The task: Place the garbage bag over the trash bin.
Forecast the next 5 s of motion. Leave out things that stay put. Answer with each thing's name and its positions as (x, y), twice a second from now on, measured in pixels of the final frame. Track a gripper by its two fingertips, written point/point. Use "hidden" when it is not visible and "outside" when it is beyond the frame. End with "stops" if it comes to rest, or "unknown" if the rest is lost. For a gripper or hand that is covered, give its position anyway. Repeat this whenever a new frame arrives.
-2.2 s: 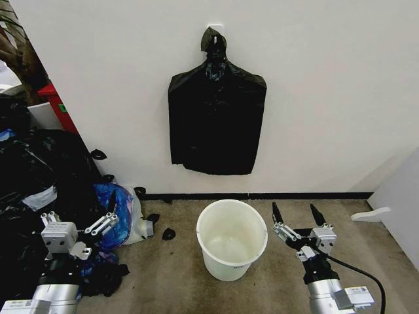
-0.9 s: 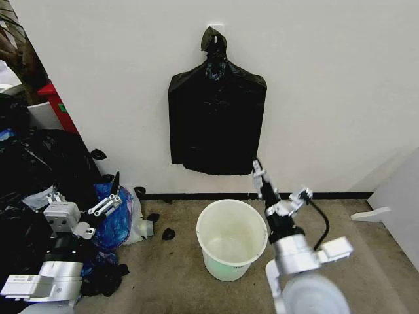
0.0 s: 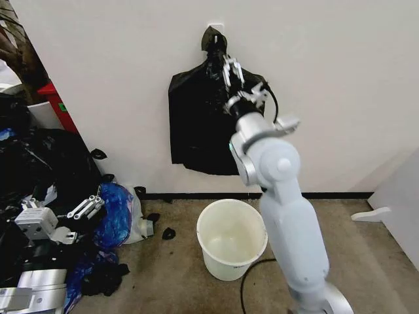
black garbage bag: (216, 115) (216, 115) (216, 115) (216, 115) (215, 115) (214, 117) (213, 120) (213, 124) stops
robot's left gripper: (47, 176)/(94, 175) (42, 179)/(89, 175) (40, 181)/(87, 176) (40, 181)/(87, 176) (39, 181)/(87, 176) (38, 179)/(86, 174) (40, 175)/(88, 171) (42, 174)/(89, 170) (42, 173)/(89, 169) (52, 164)/(95, 161) (49, 164)/(93, 159)
robot's right gripper: (219, 85)/(220, 52) (216, 80)/(212, 49) (218, 76)/(214, 49) (216, 68)/(213, 50) (213, 63)/(212, 59) (201, 85)/(201, 85) (196, 151)/(196, 151) (198, 177)/(198, 177) (205, 139)/(205, 139) (202, 149)/(202, 149) (211, 166)/(203, 158)

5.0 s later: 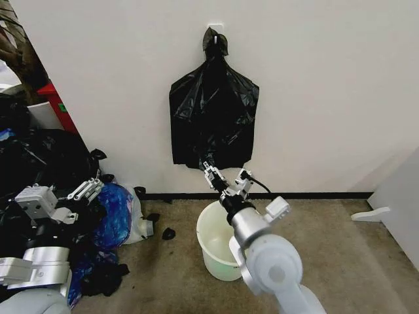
robot's left gripper: (49, 164)/(93, 159) (52, 168)/(97, 166) (53, 171)/(97, 169) (54, 170)/(99, 167) (57, 169)/(101, 167) (58, 167)/(102, 166) (78, 154)/(119, 158) (113, 119)/(149, 132) (104, 94)/(139, 106) (139, 92)/(168, 102) (175, 86)/(204, 95)
robot's right gripper: (211, 166)/(203, 158) (220, 121)/(194, 114) (212, 99)/(188, 81) (223, 103)/(201, 83) (226, 98)/(214, 86) (223, 94)/(223, 94) (217, 90)/(217, 90) (221, 96)/(221, 95) (209, 97)/(209, 97) (222, 92)/(222, 92) (231, 95)/(231, 95)

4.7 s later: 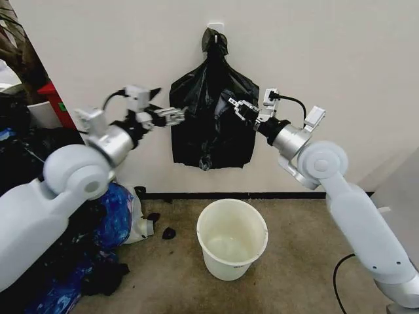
black garbage bag: (214, 124) (216, 124) (217, 124) (218, 126) (219, 126) (220, 126) (222, 125) (224, 123) (227, 122) (228, 138) (233, 161)
robot's left gripper: (158, 90)/(187, 99) (183, 81)/(212, 92) (204, 89)/(229, 105) (207, 93)/(232, 109) (204, 97)/(230, 112) (206, 108)/(232, 121) (205, 113)/(219, 120) (215, 115)/(215, 115) (213, 110)/(213, 110) (186, 117)/(186, 117) (191, 147)/(191, 147)
robot's right gripper: (224, 93)/(224, 93) (236, 95)/(236, 95) (240, 96)/(240, 96) (244, 95)/(244, 95) (251, 92)/(251, 92) (252, 91)/(252, 91) (253, 92)/(253, 92) (257, 95)/(257, 95) (266, 108)/(266, 108) (262, 127)/(262, 127) (269, 127)/(269, 127)

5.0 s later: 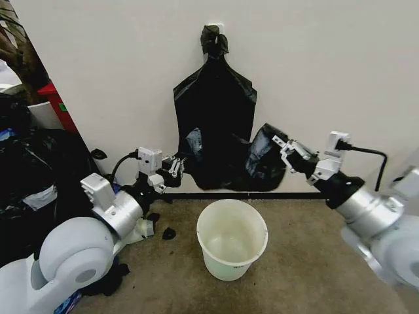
black garbage bag: (233, 161) (248, 166) (257, 148) (253, 160) (240, 186) (230, 200) (221, 196) (216, 203) (220, 221) (218, 251) (222, 259)
robot's left gripper: (191, 147)/(191, 147) (187, 146)/(187, 146) (193, 117)/(193, 117) (197, 133)/(197, 133) (199, 172)/(199, 172) (177, 173)/(177, 173) (168, 165)/(168, 165) (173, 188)/(173, 188) (172, 209)/(173, 209) (174, 233)/(174, 233) (173, 250)/(174, 250)
robot's right gripper: (269, 127)/(269, 127) (303, 116)/(303, 116) (317, 75)/(317, 75) (296, 95)/(296, 95) (266, 148)/(266, 148) (258, 157)/(258, 157) (237, 148)/(237, 148) (240, 178)/(240, 178) (256, 196)/(256, 196) (260, 232)/(260, 232) (273, 248)/(273, 248)

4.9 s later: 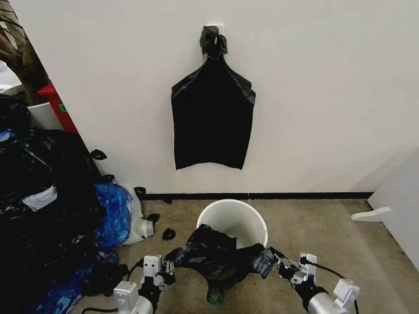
black garbage bag: (221, 260) (225, 255) (229, 250) (229, 243) (228, 239) (226, 241) (228, 244) (228, 246) stops
robot's left gripper: (173, 251)/(173, 251) (174, 243)/(175, 243) (178, 238)/(179, 238) (177, 227)/(177, 227) (177, 227)/(177, 227) (174, 231)/(176, 231) (170, 238)/(183, 239) (164, 253)/(187, 255) (164, 261)/(186, 264) (157, 229)/(184, 236) (119, 195)/(151, 198)
robot's right gripper: (272, 247)/(272, 247) (274, 243)/(274, 243) (279, 241)/(279, 241) (278, 230)/(278, 230) (275, 226)/(275, 226) (278, 232)/(273, 233) (293, 240)/(280, 244) (297, 246)/(282, 251) (298, 249)/(283, 255) (319, 205)/(299, 207) (292, 181)/(272, 183)

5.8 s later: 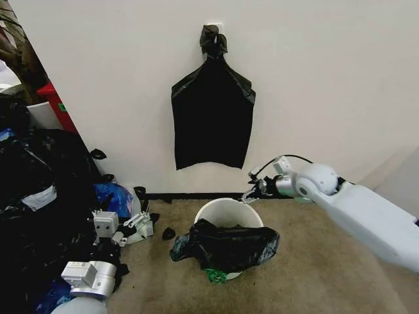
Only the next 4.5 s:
black garbage bag: (227, 248) (228, 247) (229, 245) (226, 243) (230, 241) (236, 233) (234, 229) (230, 231) stops
white trash bin: (228, 238) (229, 238) (229, 237) (227, 234) (232, 228) (242, 224) (246, 224) (242, 228) (239, 231) (238, 231)
robot's left gripper: (112, 195)/(145, 196) (109, 186)/(142, 186) (108, 181)/(142, 181) (108, 180)/(142, 180) (107, 179)/(142, 179) (101, 174)/(137, 172) (101, 176)/(136, 174) (101, 181)/(136, 179) (102, 181)/(138, 179) (98, 179)/(135, 177)
robot's right gripper: (246, 184)/(233, 197) (252, 194)/(241, 208) (241, 198)/(230, 210) (234, 204)/(229, 209) (240, 200)/(240, 201) (261, 198)/(261, 198) (272, 220)/(272, 220) (269, 227)/(269, 227) (268, 229)/(267, 229) (281, 226)/(267, 221)

